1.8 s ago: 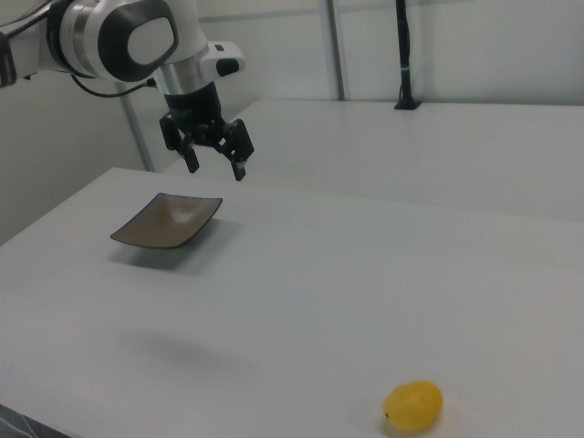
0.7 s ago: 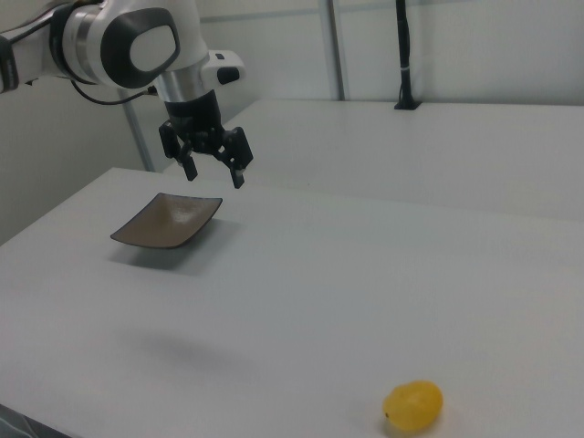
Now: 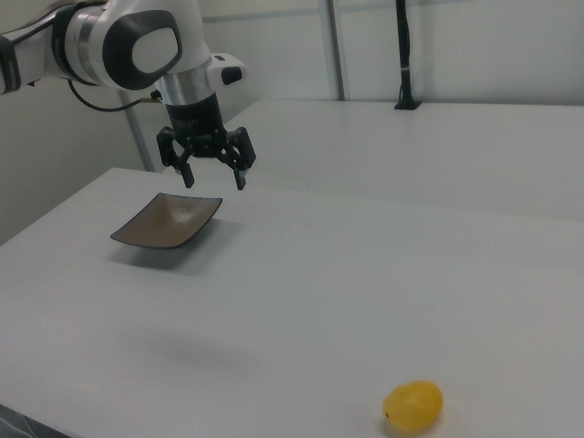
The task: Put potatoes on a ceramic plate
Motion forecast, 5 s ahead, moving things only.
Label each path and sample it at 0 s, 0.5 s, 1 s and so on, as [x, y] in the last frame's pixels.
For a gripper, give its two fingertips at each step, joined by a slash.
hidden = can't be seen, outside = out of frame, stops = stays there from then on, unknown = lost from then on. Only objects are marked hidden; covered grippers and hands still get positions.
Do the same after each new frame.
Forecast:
yellow potato: [413, 406] [413, 406] [413, 406] [413, 406] [413, 406] [413, 406] [413, 406] [413, 406] [403, 389] [391, 366] [364, 326]
gripper: [241, 188]/[194, 186] [252, 206]/[204, 202] [292, 227]/[244, 218] [376, 264]/[326, 251] [409, 318]/[359, 297] [430, 383]/[381, 356] [442, 404]/[395, 378] [440, 421]/[394, 394] [430, 417]/[399, 400] [427, 411]/[397, 394] [392, 329]/[361, 318]

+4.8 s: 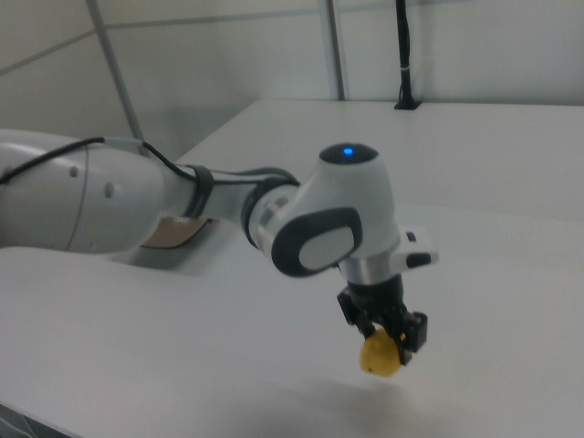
yellow potato: [383, 351] [330, 279] [276, 207] [233, 190] [190, 178] [169, 184] [167, 208] [166, 222] stops
gripper: [409, 366]/[378, 353] [354, 268]/[323, 261] [300, 212]/[270, 210] [235, 171]/[209, 170] [200, 164]/[177, 161] [181, 185]/[160, 182] [178, 213]/[157, 209] [181, 219]/[157, 217] [186, 206]/[154, 204] [192, 171]/[160, 169] [186, 170]/[153, 166]

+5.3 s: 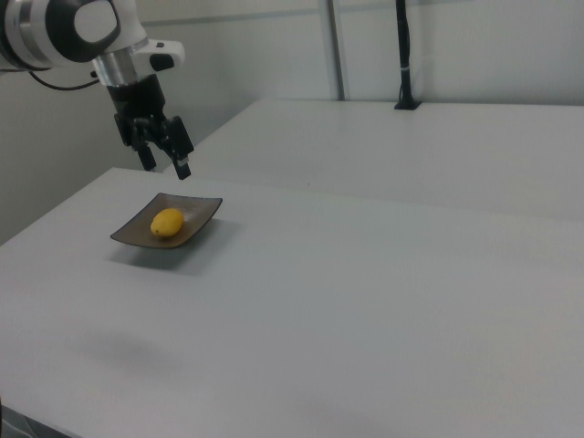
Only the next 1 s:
gripper: [185, 177]/[154, 169] [197, 184]/[159, 178] [206, 184]/[165, 181]

